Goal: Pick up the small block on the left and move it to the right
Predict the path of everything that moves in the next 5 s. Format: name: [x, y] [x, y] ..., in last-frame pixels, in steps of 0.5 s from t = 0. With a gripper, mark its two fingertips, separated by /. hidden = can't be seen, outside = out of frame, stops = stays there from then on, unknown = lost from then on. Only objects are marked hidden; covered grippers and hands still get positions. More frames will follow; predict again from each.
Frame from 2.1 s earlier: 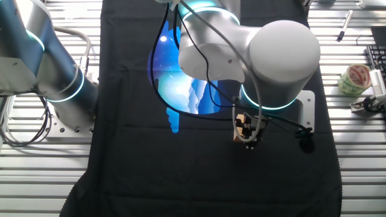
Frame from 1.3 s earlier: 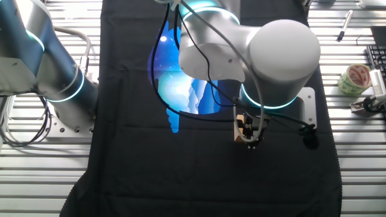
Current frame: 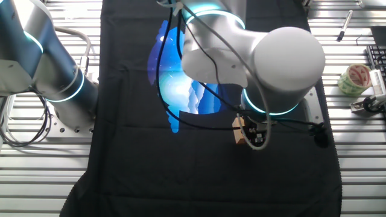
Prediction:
small wooden block: [243, 131] [244, 130] [244, 130] [241, 126] [236, 115] [232, 107] [231, 102] [232, 97] [233, 92] [234, 89] [234, 89]
black two-finger gripper: [253, 144]/[250, 118] [249, 143]/[246, 119] [248, 143]/[245, 119] [244, 139]/[242, 115] [240, 129]/[238, 105] [235, 121]/[234, 98] [234, 115]/[233, 92] [234, 110]/[234, 87] [235, 105]/[235, 83] [237, 101]/[236, 79] [237, 101]/[236, 79]

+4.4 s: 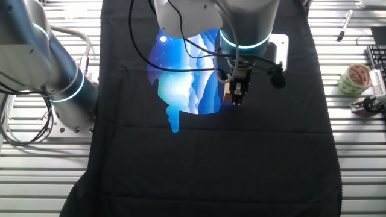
small wooden block: [234, 89] [234, 89] [234, 89] [235, 89] [235, 90] [235, 91] [235, 91] [233, 90] [230, 89] [230, 82] [229, 74]
black two-finger gripper: [236, 101]/[236, 79] [237, 101]/[236, 79] [237, 101]/[237, 79] [238, 101]/[237, 79] [240, 101]/[237, 79] [241, 102]/[237, 80] [241, 102]/[237, 80] [239, 101]/[235, 80] [236, 101]/[232, 79] [234, 94]/[231, 72] [232, 85]/[230, 64]

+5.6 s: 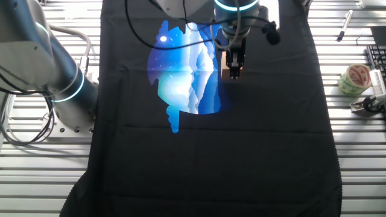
small wooden block: [232, 65] [233, 63] [234, 61] [236, 60] [237, 58] [239, 54] [240, 52] [241, 52] [241, 52] [240, 55] [239, 57]
black two-finger gripper: [234, 76]/[233, 55] [235, 74]/[234, 53] [236, 72]/[235, 51] [237, 71]/[236, 50] [239, 69]/[238, 48] [241, 65]/[240, 45] [242, 63]/[241, 43] [242, 63]/[241, 42] [242, 63]/[241, 43] [242, 66]/[241, 45] [241, 68]/[240, 48]

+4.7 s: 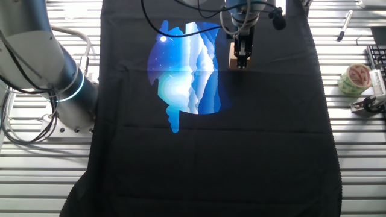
small wooden block: [239, 56] [239, 58] [238, 60] [237, 61] stops

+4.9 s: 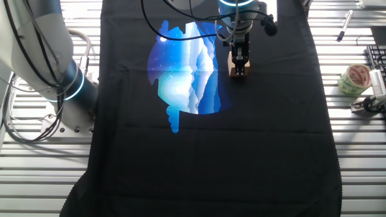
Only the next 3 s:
black two-finger gripper: [239, 74]/[238, 51] [241, 73]/[239, 50] [243, 69]/[241, 46] [244, 64]/[242, 40] [243, 63]/[242, 39] stops

